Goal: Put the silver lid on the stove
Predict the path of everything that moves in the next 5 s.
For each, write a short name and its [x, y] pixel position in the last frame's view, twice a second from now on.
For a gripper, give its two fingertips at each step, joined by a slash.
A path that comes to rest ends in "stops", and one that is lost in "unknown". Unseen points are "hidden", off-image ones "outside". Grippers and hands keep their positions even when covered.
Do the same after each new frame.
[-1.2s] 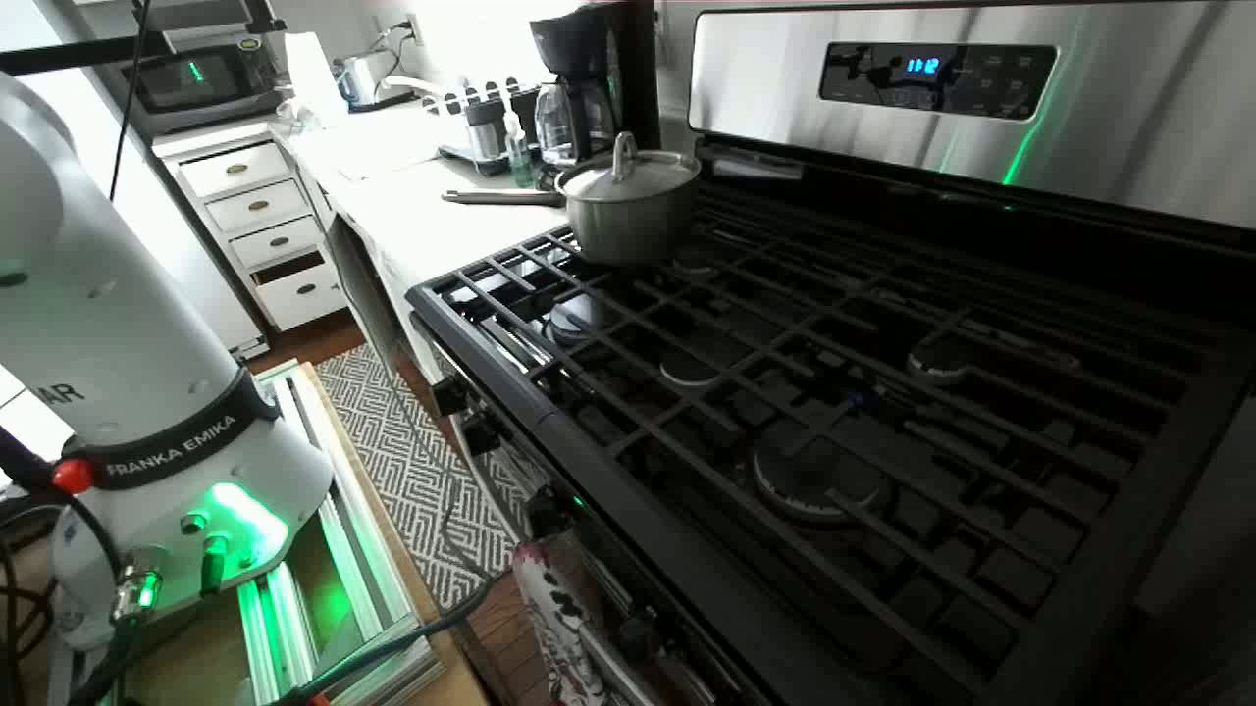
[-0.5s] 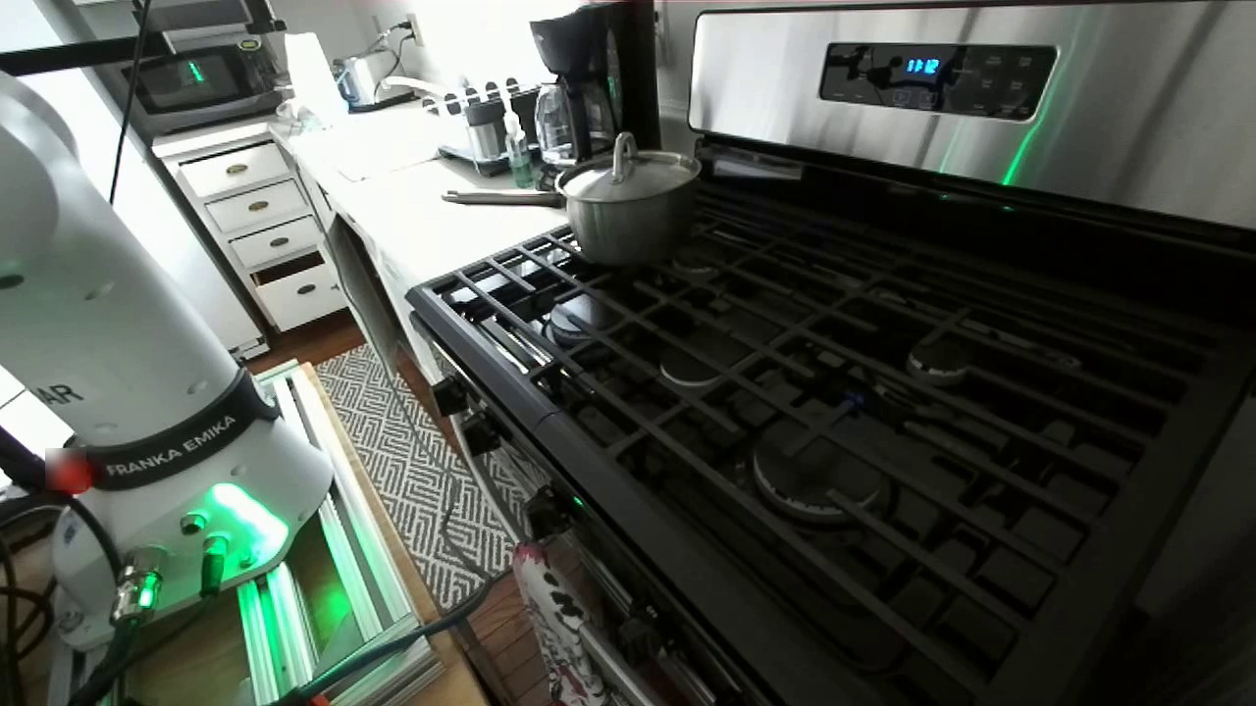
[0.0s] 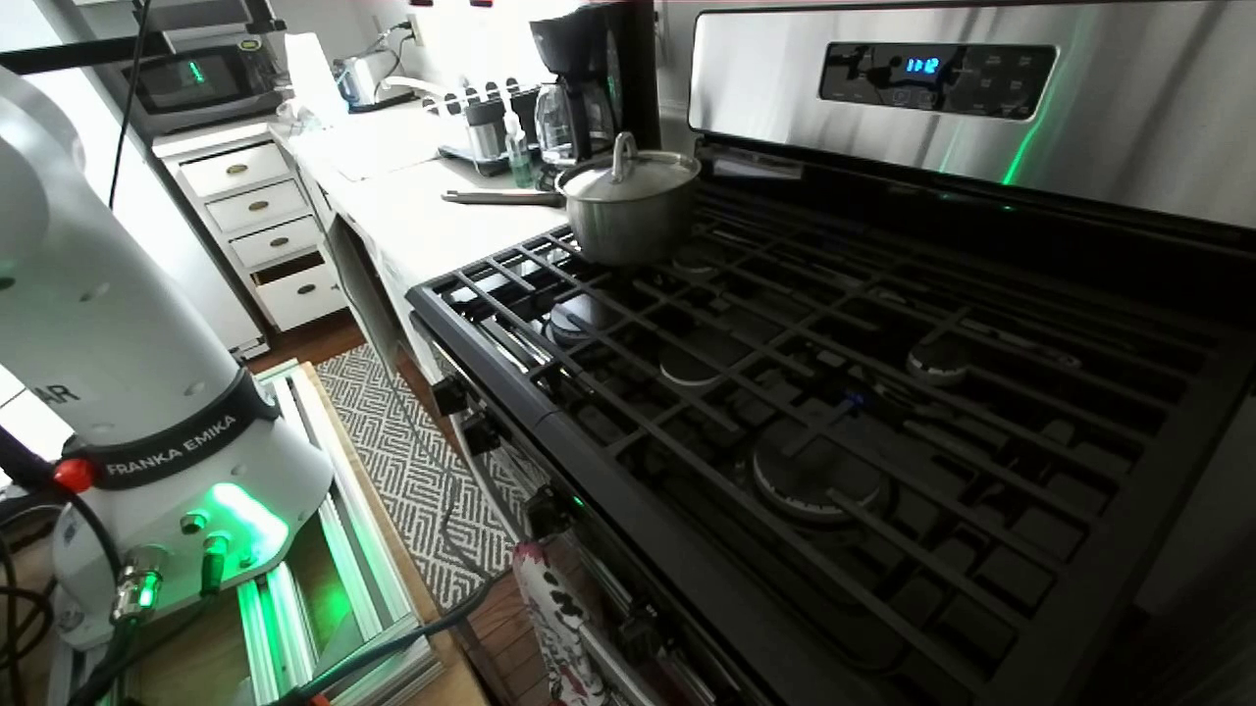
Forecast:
gripper: [481, 6]/[427, 6] [566, 52]/[504, 49] [583, 57]/[521, 51] [649, 66]/[582, 67] [644, 116]/[579, 110] [637, 147]/[580, 139] [627, 150]/[602, 146] [637, 153]/[601, 148] [634, 163]/[597, 157] [623, 165]/[617, 163] [625, 160]/[618, 158]

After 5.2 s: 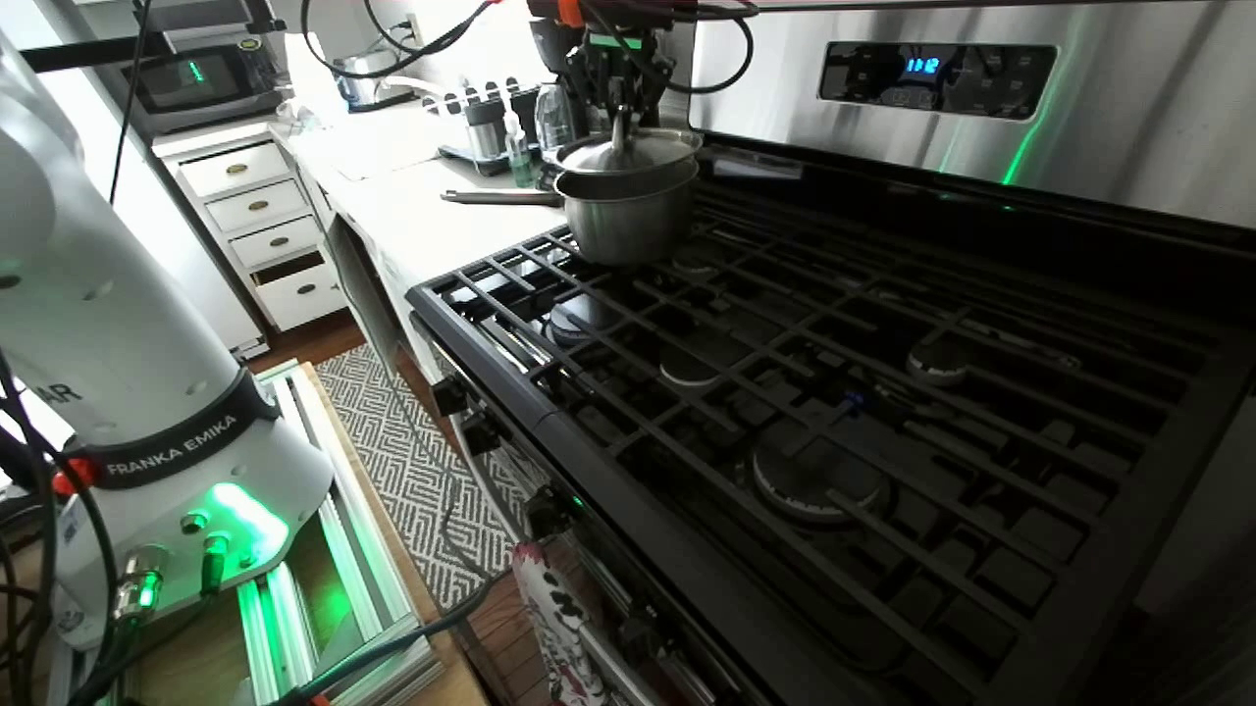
silver lid: [628, 147] [643, 124] [655, 183] [659, 253] [661, 295] [663, 327] [664, 340] stops
gripper: [627, 139]/[621, 138] [640, 89]/[632, 88] [653, 171]/[646, 169] [651, 245]/[645, 241] [661, 287]/[655, 282] [656, 311]/[651, 306] [657, 330]/[652, 326] [661, 332]/[653, 324] [692, 321]/[654, 294] [685, 222]/[619, 198] [611, 94]/[546, 82]

